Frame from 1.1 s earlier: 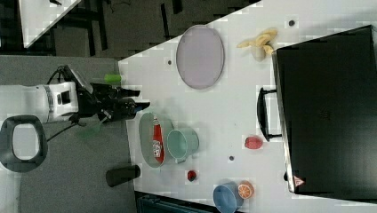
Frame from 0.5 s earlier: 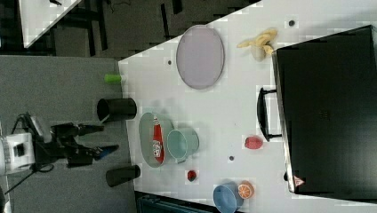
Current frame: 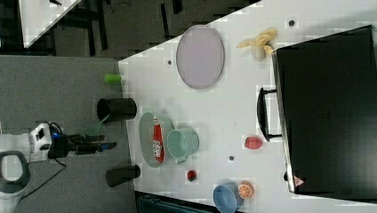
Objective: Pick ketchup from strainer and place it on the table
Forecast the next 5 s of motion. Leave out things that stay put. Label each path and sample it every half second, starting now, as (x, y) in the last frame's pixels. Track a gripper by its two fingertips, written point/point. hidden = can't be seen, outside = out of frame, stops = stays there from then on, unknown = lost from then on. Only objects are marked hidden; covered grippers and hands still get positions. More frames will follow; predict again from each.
red ketchup bottle: (158, 142) (158, 142) (158, 142) (158, 142) (157, 142) (156, 141) (150, 141) (126, 130) (100, 118) (139, 107) (179, 97)
robot gripper: (105, 138)/(116, 145) (111, 150)/(122, 151) (126, 152)/(135, 152) (144, 150)/(152, 151) (156, 149)/(163, 150) (156, 148)/(162, 149) (153, 148)/(158, 149) (128, 138)/(133, 139) (102, 127)/(108, 128) (141, 118)/(146, 119) (180, 108)/(185, 110)

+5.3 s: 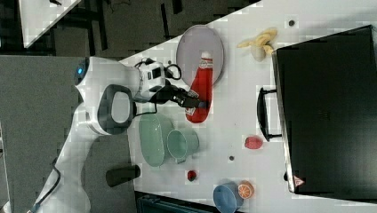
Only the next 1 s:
red ketchup bottle: (201, 91) (210, 99) (216, 105)
robot gripper: (201, 103)/(207, 105) (211, 110)/(217, 112) (217, 115)/(223, 117)

